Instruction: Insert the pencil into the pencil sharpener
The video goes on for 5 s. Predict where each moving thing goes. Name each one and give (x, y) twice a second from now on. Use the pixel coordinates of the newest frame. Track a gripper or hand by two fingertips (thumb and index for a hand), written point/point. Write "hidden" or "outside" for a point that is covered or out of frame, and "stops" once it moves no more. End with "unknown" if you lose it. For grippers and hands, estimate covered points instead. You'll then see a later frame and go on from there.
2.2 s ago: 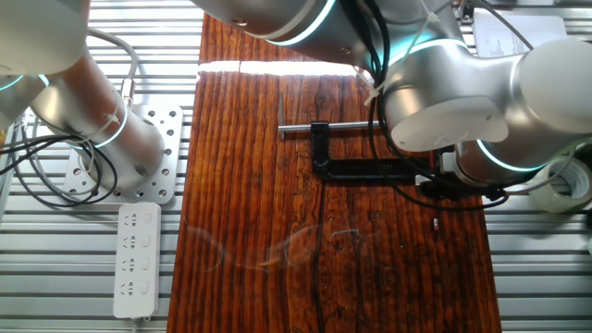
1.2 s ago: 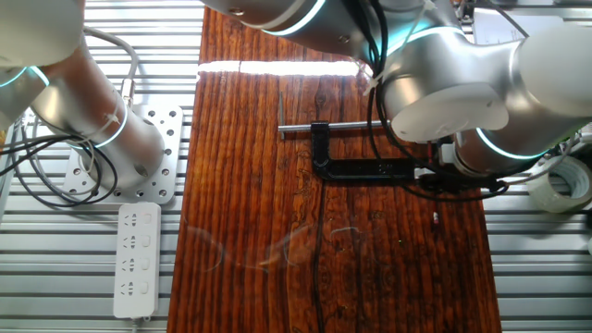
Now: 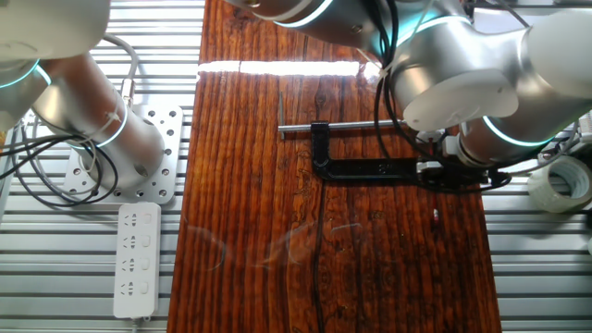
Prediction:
red pencil: (433, 180) (433, 179) (432, 175) (432, 171) (433, 168) (432, 165) (432, 163) (431, 160) (432, 157) (432, 153) (432, 152)
gripper: (432, 189)/(435, 190) (433, 188)/(435, 188) (432, 185)/(435, 185) (432, 181)/(435, 181) (433, 178)/(436, 178) (432, 176)/(435, 176) (432, 173)/(435, 173) (432, 171)/(434, 171) (432, 166)/(434, 167) stops

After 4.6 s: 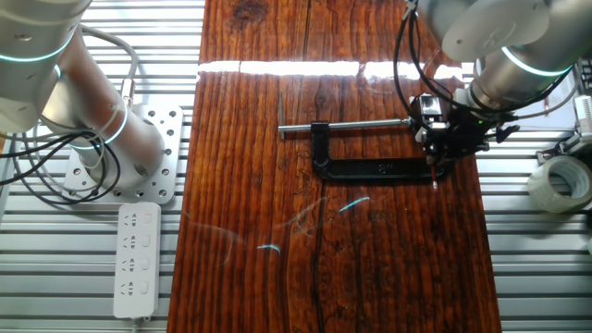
gripper: (432, 163)/(435, 163) (432, 162)/(435, 163) (432, 160)/(435, 160) (432, 159)/(434, 160) (432, 156)/(435, 156) (432, 155)/(435, 155) (432, 153)/(435, 153) (432, 150)/(435, 151) (433, 151)/(435, 151) (429, 153)/(439, 155) (421, 152)/(442, 156)

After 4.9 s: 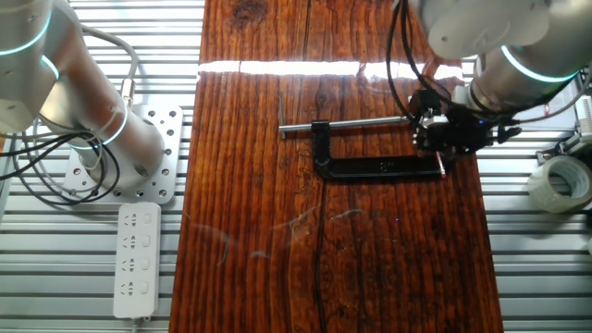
red pencil: (435, 142) (435, 142) (435, 142) (435, 142) (435, 142) (435, 142) (435, 142) (434, 144) (433, 155) stops
human hand: outside outside outside outside outside outside (474, 81)/(455, 78) (447, 97)/(430, 92) (445, 100)/(428, 95) (450, 94)/(433, 91) outside
gripper: (423, 155)/(443, 158) (418, 136)/(435, 142) (428, 124)/(428, 124) (431, 117)/(431, 117) (430, 117)/(430, 117) (425, 123)/(425, 123) stops

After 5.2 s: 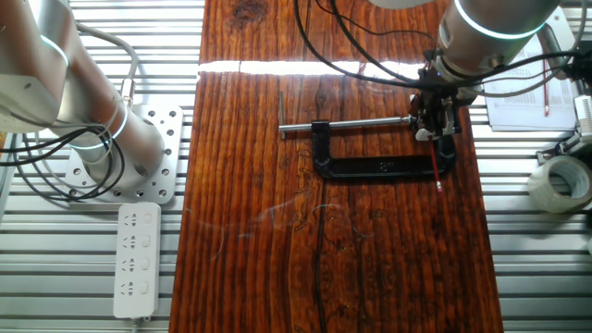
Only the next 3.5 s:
human hand: outside (479, 177)/(456, 192) (456, 182)/(422, 199) (459, 173)/(425, 195) (480, 176)/(450, 199) (531, 173)/(515, 184) outside outside

